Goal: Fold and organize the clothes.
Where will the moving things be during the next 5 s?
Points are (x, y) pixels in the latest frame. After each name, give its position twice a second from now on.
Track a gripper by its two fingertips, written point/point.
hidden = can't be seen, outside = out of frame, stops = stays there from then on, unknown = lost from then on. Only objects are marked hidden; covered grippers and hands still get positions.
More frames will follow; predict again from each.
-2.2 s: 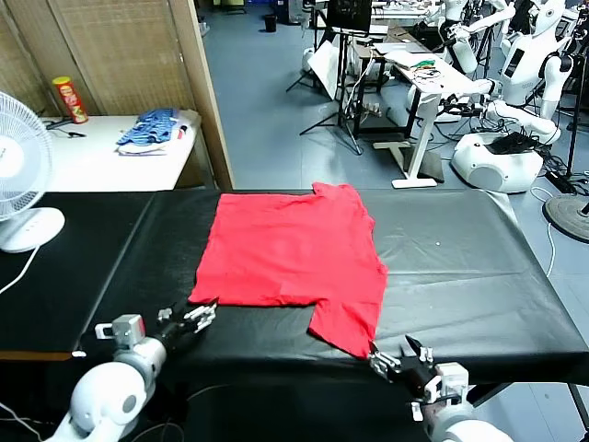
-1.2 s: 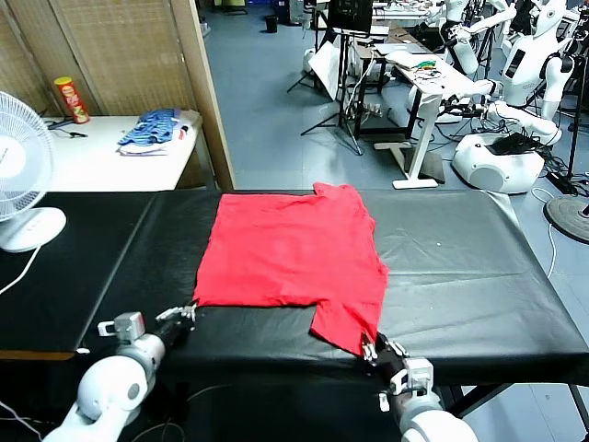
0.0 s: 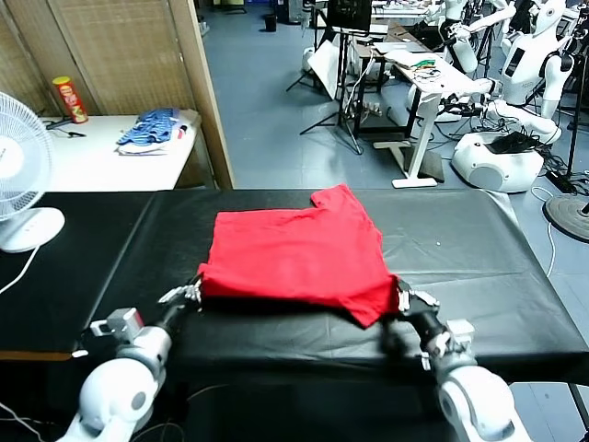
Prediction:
red T-shirt: (302, 255) (300, 253) (300, 255) (301, 264) (303, 273) (304, 279) (304, 283) stops
robot's left gripper: (204, 274)/(207, 273) (201, 274)/(204, 273) (190, 285)/(218, 283) (201, 296)/(218, 294) (201, 311)/(204, 311) (194, 336)/(202, 337) (179, 310)/(215, 312) (193, 241)/(223, 240) (204, 240)/(231, 237) (218, 239)/(231, 238) (219, 235)/(221, 235)
robot's right gripper: (392, 264)/(389, 264) (374, 247)/(369, 248) (402, 271)/(371, 279) (391, 288)/(383, 290) (406, 312)/(403, 313) (422, 339)/(405, 343) (435, 278)/(399, 284) (404, 221)/(374, 225) (379, 215)/(353, 219) (375, 217)/(357, 219) (370, 213)/(368, 213)

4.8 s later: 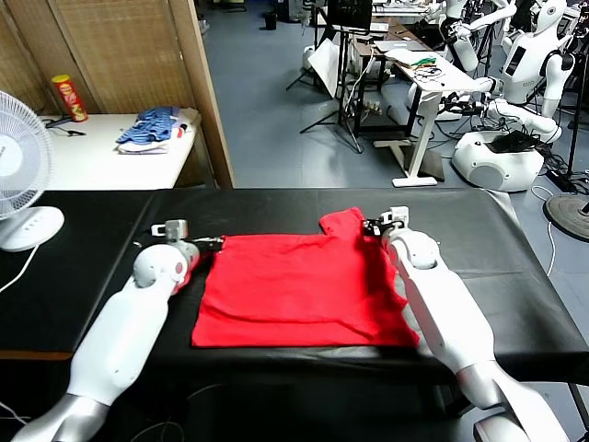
red T-shirt: (304, 287) (302, 286) (302, 286) (302, 286) (301, 296) (302, 305) (302, 309) (303, 309) (303, 309) (298, 304) (296, 303)
robot's left gripper: (224, 239)/(226, 238) (220, 236)/(222, 236) (222, 241)/(225, 241) (219, 239)/(221, 239) (203, 253)/(206, 253) (199, 282)/(202, 282) (203, 305)/(207, 306) (191, 288)/(224, 292) (210, 288)/(226, 287) (212, 277)/(215, 277) (191, 275)/(221, 277)
robot's right gripper: (368, 215)/(365, 215) (369, 213)/(358, 215) (364, 221)/(351, 223) (361, 213)/(358, 213) (387, 241)/(385, 242) (393, 280)/(390, 281) (398, 288)/(391, 289) (424, 259)/(392, 263) (394, 266)/(376, 267) (384, 266)/(380, 266) (408, 265)/(377, 268)

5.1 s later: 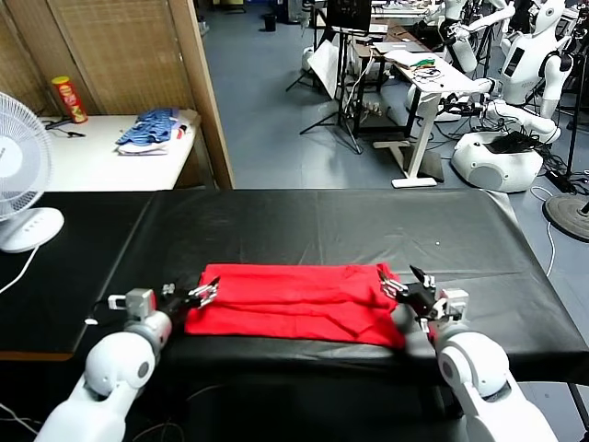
red T-shirt: (296, 303) (296, 303) (274, 302) (226, 299) (260, 299) (267, 300) (267, 301) (267, 301) (268, 300) (268, 300) (261, 299)
robot's left gripper: (191, 278)/(222, 279) (202, 299)/(219, 299) (191, 295)/(195, 296) (143, 281)/(147, 282) (246, 286)/(249, 286) (283, 282)/(286, 282) (287, 276)/(303, 277) (246, 268)/(279, 268) (215, 283)/(249, 282) (213, 293)/(240, 283) (221, 297)/(232, 290)
robot's right gripper: (410, 266)/(377, 269) (408, 263)/(375, 267) (412, 261)/(378, 265) (412, 266)/(377, 270) (415, 271)/(379, 275) (412, 273)/(376, 276) (395, 269)/(361, 275) (346, 272)/(314, 284) (327, 274)/(297, 290) (342, 267)/(309, 280) (351, 265)/(317, 277)

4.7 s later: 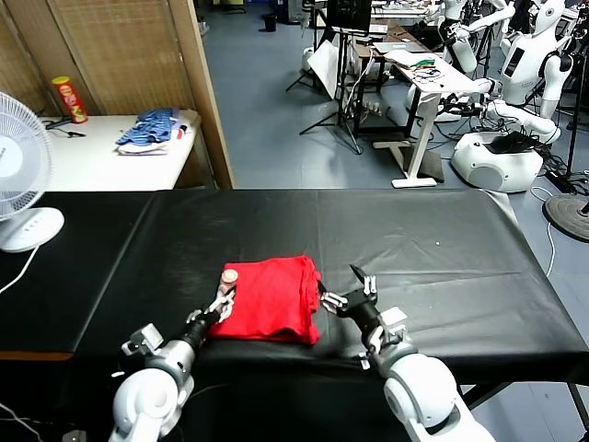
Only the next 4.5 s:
red T-shirt: (268, 300) (256, 298) (230, 296) (205, 294) (185, 294) (191, 298) (206, 297) (253, 281) (261, 280) (261, 280)
robot's left gripper: (214, 298)/(238, 286) (218, 292)/(221, 290) (158, 276)/(162, 276) (109, 238)/(113, 240) (226, 290)/(231, 291) (221, 271)/(257, 282) (201, 277)/(239, 285) (189, 283)/(227, 289) (180, 292)/(218, 296) (171, 321)/(210, 324)
robot's right gripper: (349, 265)/(315, 278) (360, 267)/(325, 278) (385, 272)/(349, 280) (382, 275)/(346, 283) (377, 282)/(342, 291) (320, 302)/(288, 311) (252, 303)/(232, 310) (282, 280)/(280, 282) (356, 264)/(328, 287) (408, 315)/(368, 327)

